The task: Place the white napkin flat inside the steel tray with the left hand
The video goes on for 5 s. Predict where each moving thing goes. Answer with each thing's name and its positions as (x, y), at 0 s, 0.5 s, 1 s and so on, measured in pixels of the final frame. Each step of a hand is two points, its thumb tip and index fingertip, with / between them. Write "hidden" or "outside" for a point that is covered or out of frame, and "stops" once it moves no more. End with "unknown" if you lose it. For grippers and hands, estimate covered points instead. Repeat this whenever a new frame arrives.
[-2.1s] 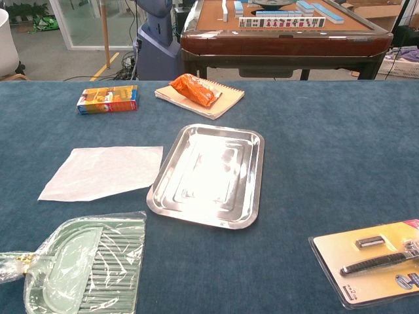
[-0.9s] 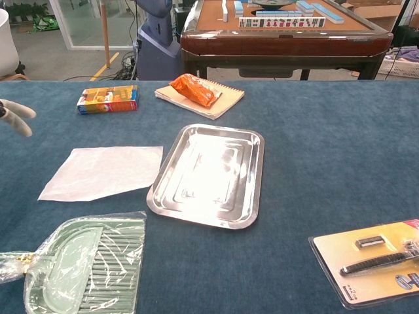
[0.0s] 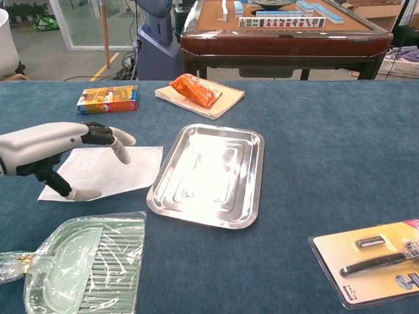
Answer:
white napkin: (107, 171) (107, 171) (107, 171) (107, 171) (107, 170) (105, 165) (108, 156) (156, 141) (208, 146) (217, 173) (214, 175)
left robot hand: (101, 194)/(128, 163) (107, 195)/(132, 166) (100, 201)/(124, 170) (116, 200)/(136, 169) (120, 196)/(130, 175) (117, 182)/(118, 175) (122, 161)/(122, 159) (166, 140)/(166, 136) (209, 148)/(210, 144) (202, 178)/(209, 175) (174, 168)/(185, 161)

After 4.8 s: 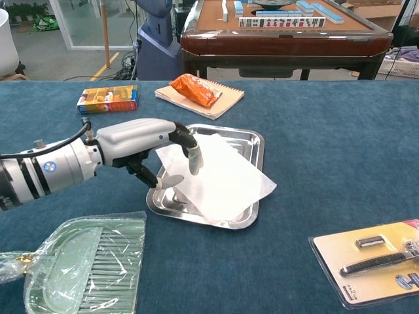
white napkin: (215, 175) (214, 175) (213, 175) (213, 175) (213, 175) (213, 175) (214, 175) (221, 174) (228, 172) stops
left robot hand: (183, 177)/(194, 174) (159, 153)/(171, 141) (145, 137)/(152, 133) (136, 141)/(140, 143) (134, 160)/(137, 157) (146, 162)/(145, 160) (160, 155)/(156, 154) (176, 145)/(170, 144) (191, 136)/(181, 135) (203, 133)/(191, 131) (213, 131)/(199, 128)

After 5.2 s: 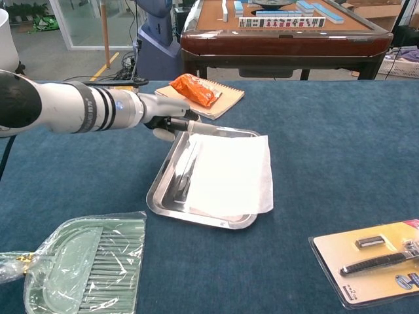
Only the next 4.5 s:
white napkin: (228, 174) (228, 174) (228, 174) (227, 174) (219, 173) (212, 173) stops
left robot hand: (217, 130)/(201, 127) (219, 157)/(215, 147) (232, 198)/(234, 184) (232, 207)/(231, 192) (221, 207)/(221, 192) (213, 209)/(213, 192) (206, 196)/(207, 182) (159, 148)/(165, 129) (61, 113)/(72, 86) outside

